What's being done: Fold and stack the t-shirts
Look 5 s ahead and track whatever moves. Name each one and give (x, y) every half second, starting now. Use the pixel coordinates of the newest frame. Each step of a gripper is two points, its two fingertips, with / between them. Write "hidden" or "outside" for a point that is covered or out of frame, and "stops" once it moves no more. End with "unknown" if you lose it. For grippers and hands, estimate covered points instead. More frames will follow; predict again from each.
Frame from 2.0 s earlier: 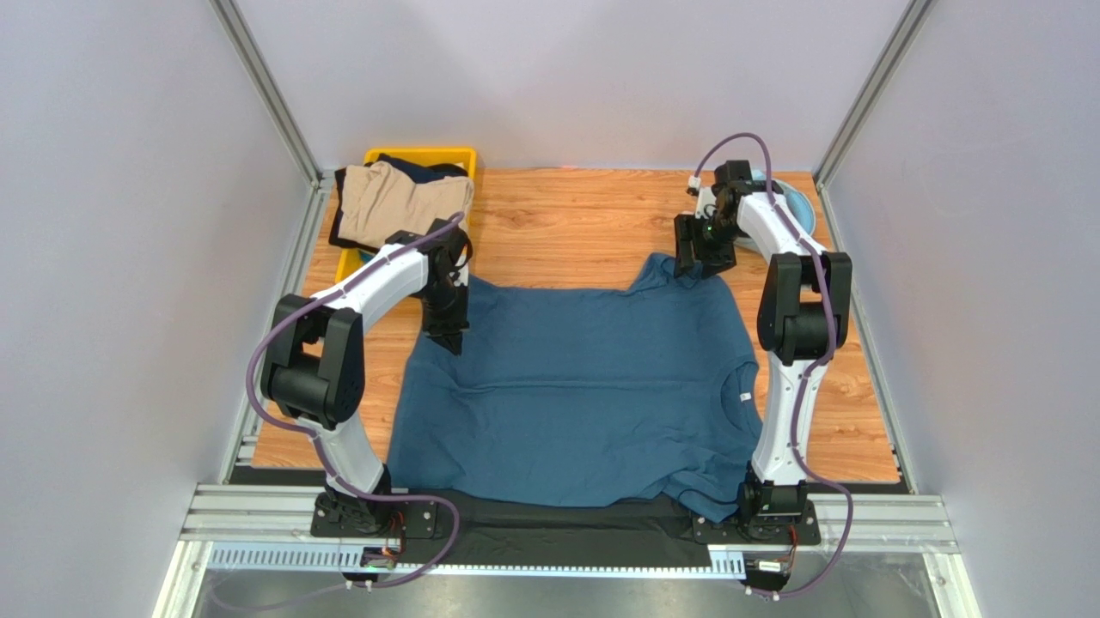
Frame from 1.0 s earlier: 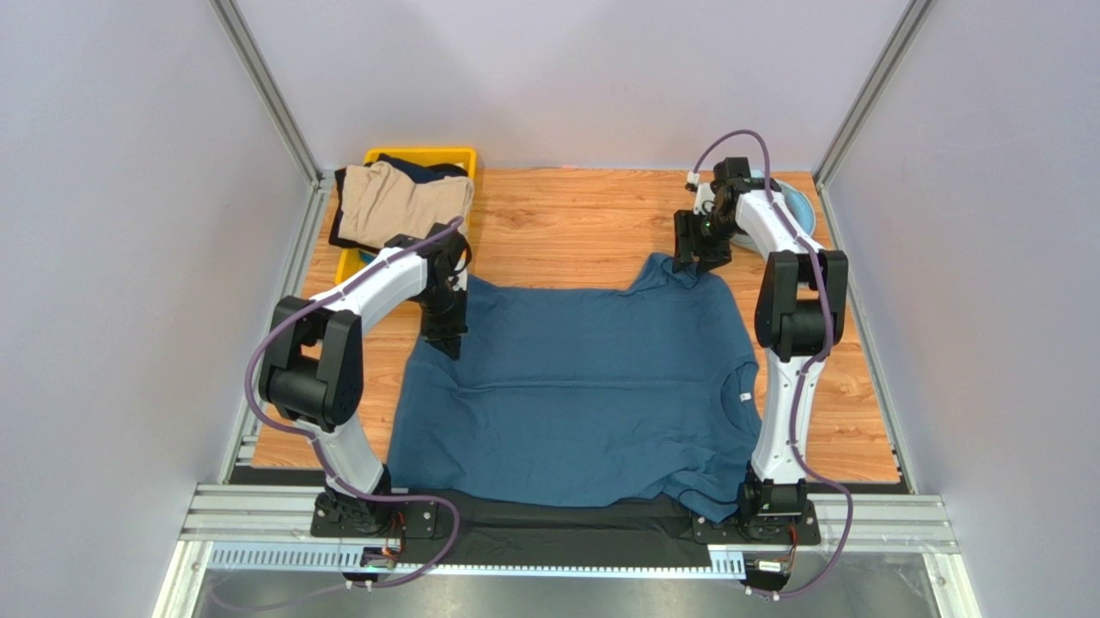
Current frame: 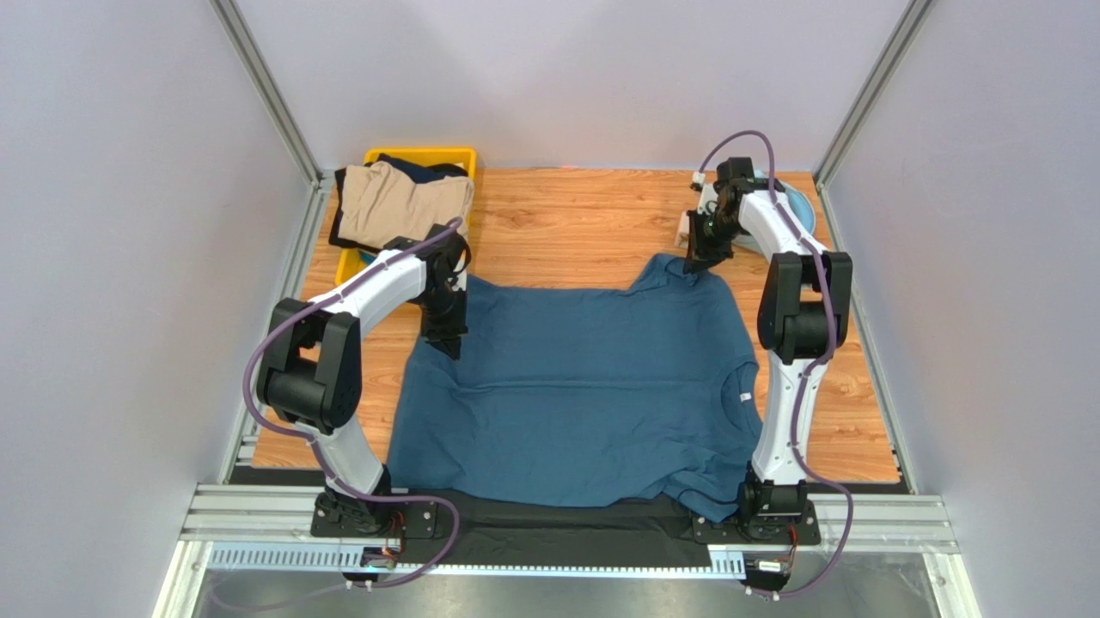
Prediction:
robot's left gripper: (458, 357)/(458, 357) (452, 312)/(454, 312) (430, 263)/(441, 262) (433, 269)/(444, 268) (432, 279)/(450, 279) (414, 279)/(435, 277) (425, 280)/(445, 275) (445, 278)/(445, 278) (431, 261)/(431, 261) (417, 253)/(417, 253) (409, 251)/(409, 251)
robot's right gripper: (687, 271)/(687, 271) (672, 248)/(672, 248) (678, 258)/(678, 258) (678, 260)/(678, 260) (680, 264)/(680, 264) (681, 266)/(681, 266) (681, 266)/(681, 266) (681, 266)/(681, 266) (686, 262)/(686, 262) (699, 239)/(699, 239) (703, 223)/(703, 223)

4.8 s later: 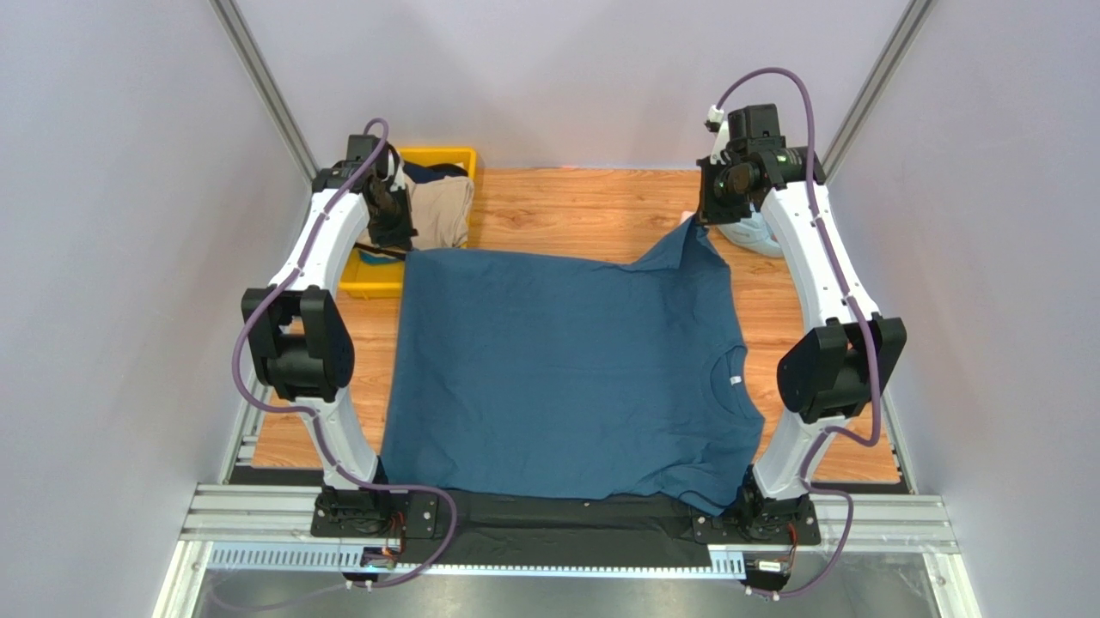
blue t-shirt: (572, 376) (570, 382) (567, 391) (566, 401) (567, 407) (567, 409) stops
robot's left gripper: (410, 248)/(410, 248) (406, 264)/(406, 264) (400, 301)/(400, 301) (391, 303)/(391, 303) (396, 333)/(396, 333) (394, 336)/(396, 336) (395, 330)/(401, 330) (429, 326)/(436, 326) (442, 335)/(442, 335) (442, 342)/(442, 342) (450, 320)/(451, 320)
robot's right gripper: (701, 222)/(701, 222) (704, 251)/(704, 251) (703, 271)/(703, 271) (700, 313)/(700, 313) (699, 337)/(699, 337) (698, 363)/(698, 363) (693, 373)/(700, 375) (692, 348)/(702, 350) (696, 353)/(700, 354) (717, 352)/(717, 352) (728, 333)/(733, 334)

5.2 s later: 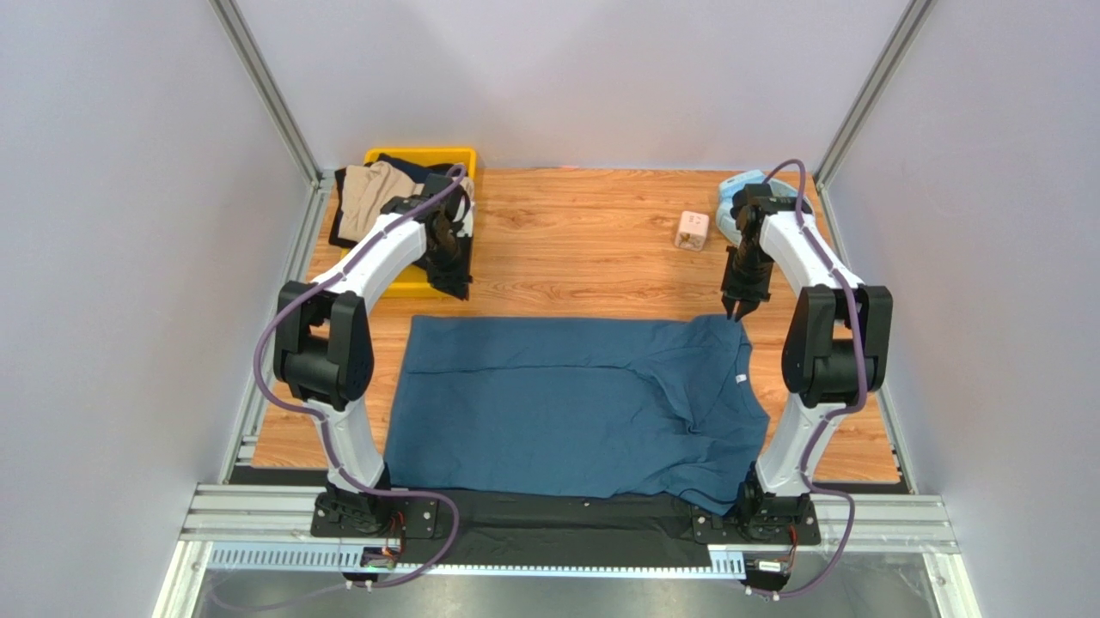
blue t-shirt: (576, 407) (577, 407) (580, 408) (582, 402) (588, 380) stops
robot's left gripper: (466, 298)/(468, 298) (495, 339)/(495, 339) (495, 337)/(495, 337) (495, 329)/(495, 329) (500, 303)/(500, 303) (549, 295)/(557, 294) (633, 364)/(644, 364) (649, 338)/(661, 337) (647, 348)/(659, 347) (650, 352)/(662, 350) (639, 359)/(651, 358)
robot's right gripper: (731, 318)/(736, 319) (727, 342)/(730, 343) (739, 349)/(740, 349) (742, 346)/(743, 346) (743, 302)/(748, 304) (696, 301)/(707, 305) (679, 356)/(694, 360) (676, 364)/(693, 369) (667, 374)/(683, 380) (671, 379)/(684, 384) (686, 357)/(686, 357)

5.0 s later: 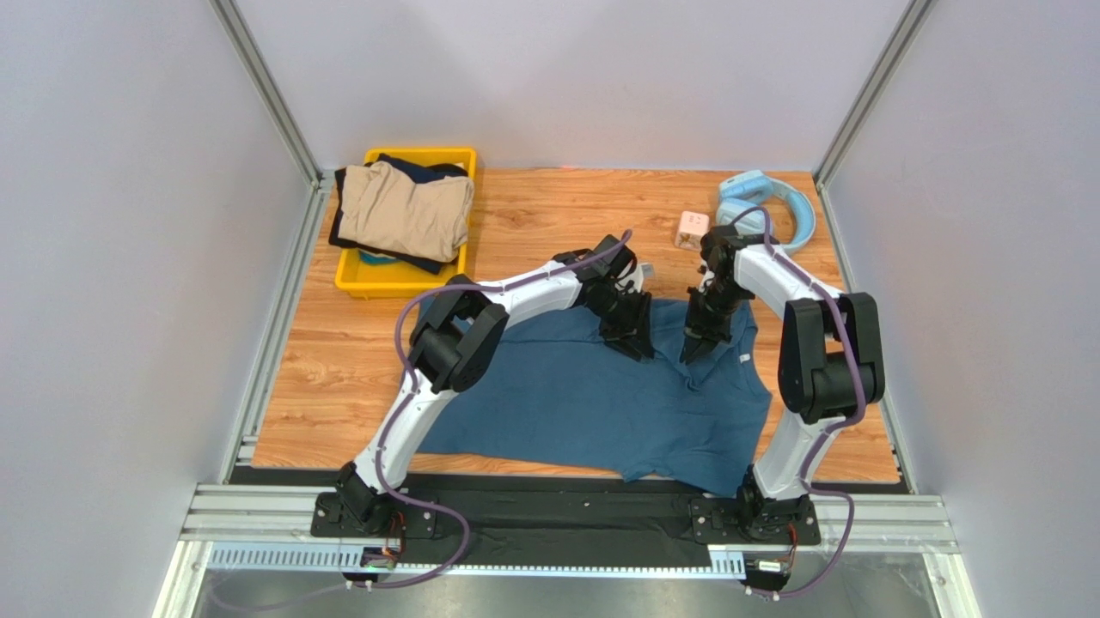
robot's left gripper: (641, 359)/(653, 358) (617, 351)/(630, 351) (613, 356)/(626, 356) (615, 353)/(628, 353) (612, 358)/(625, 358) (610, 361)/(622, 361) (610, 361)/(622, 362) (611, 360)/(622, 360) (629, 318)/(642, 319) (629, 324)/(642, 325) (605, 345)/(618, 346)
robot's right gripper: (685, 360)/(685, 360) (705, 333)/(710, 335) (700, 298)/(708, 303) (697, 336)/(716, 348) (692, 371)/(714, 385) (695, 359)/(714, 370) (707, 340)/(707, 340) (694, 275)/(704, 281) (687, 284)/(698, 291) (687, 306)/(704, 315) (678, 281)/(698, 290)

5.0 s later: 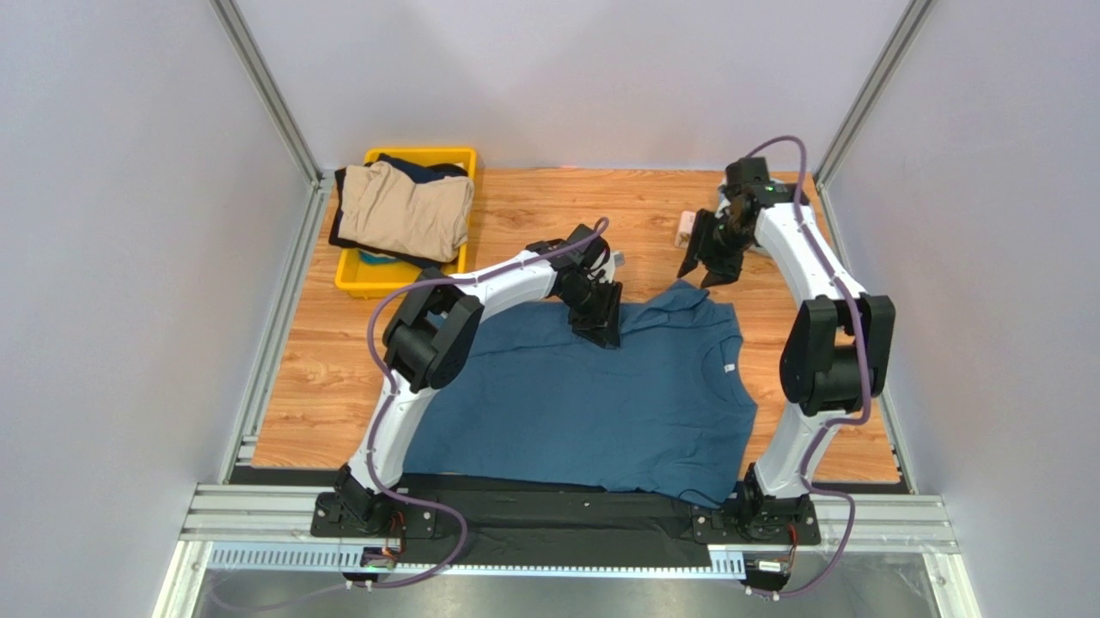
blue t-shirt: (574, 391) (569, 393) (569, 393) (571, 393) (574, 393) (572, 394) (569, 395) (567, 395) (569, 393) (583, 372) (588, 367)
robot's left gripper: (606, 345)/(619, 345) (599, 347)/(612, 347) (598, 346)/(611, 346) (603, 333)/(615, 333) (601, 333)/(613, 333) (586, 340)/(598, 341) (585, 337)/(597, 338) (519, 317)/(531, 315) (502, 341)/(514, 339) (514, 305)/(526, 302) (513, 305)/(525, 302)
robot's right gripper: (682, 275)/(703, 284) (649, 312)/(669, 318) (647, 318)/(654, 320) (651, 328)/(651, 328) (631, 381)/(638, 383) (626, 347)/(637, 349) (657, 338)/(668, 341) (686, 322)/(694, 324) (686, 326)/(694, 329) (700, 292)/(708, 297) (696, 267)/(708, 274)

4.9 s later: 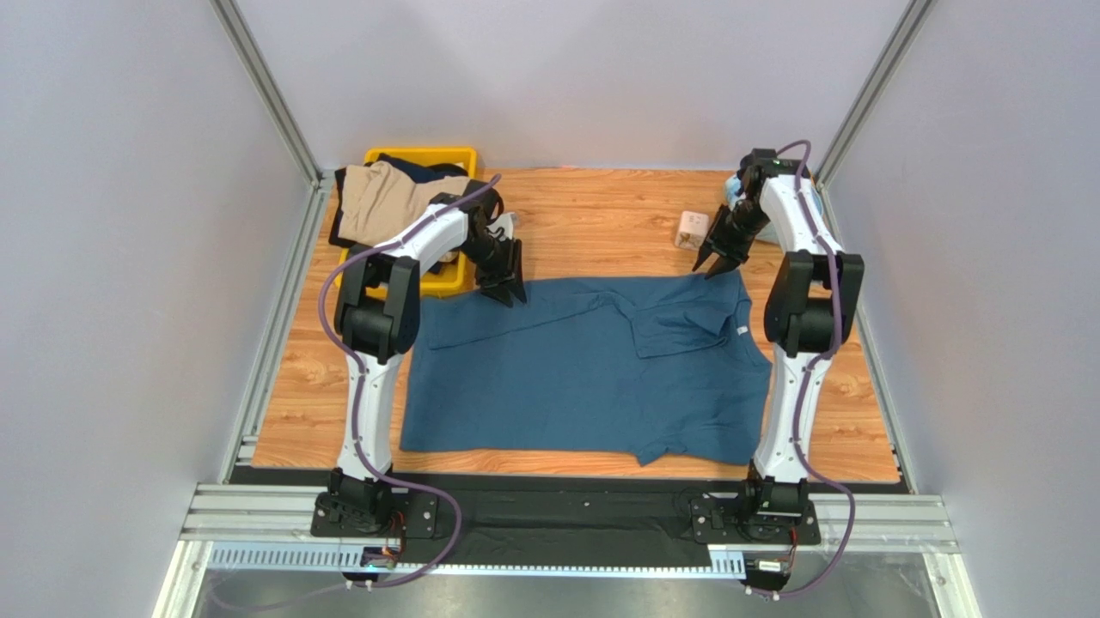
robot's left gripper: (513, 304)/(526, 302) (507, 315)/(520, 313) (505, 320)/(517, 317) (502, 327)/(515, 325) (501, 327)/(513, 325) (502, 326)/(514, 324) (503, 327)/(515, 324) (504, 328)/(516, 326) (505, 328)/(516, 326) (503, 336)/(515, 333) (502, 337)/(514, 335)
robot's right gripper: (696, 270)/(706, 277) (698, 328)/(713, 335) (696, 343)/(714, 351) (688, 346)/(701, 350) (694, 349)/(694, 349) (699, 347)/(700, 348) (703, 347)/(706, 348) (702, 339)/(708, 340) (702, 342)/(713, 345) (713, 350)/(725, 352) (712, 353)/(723, 355)

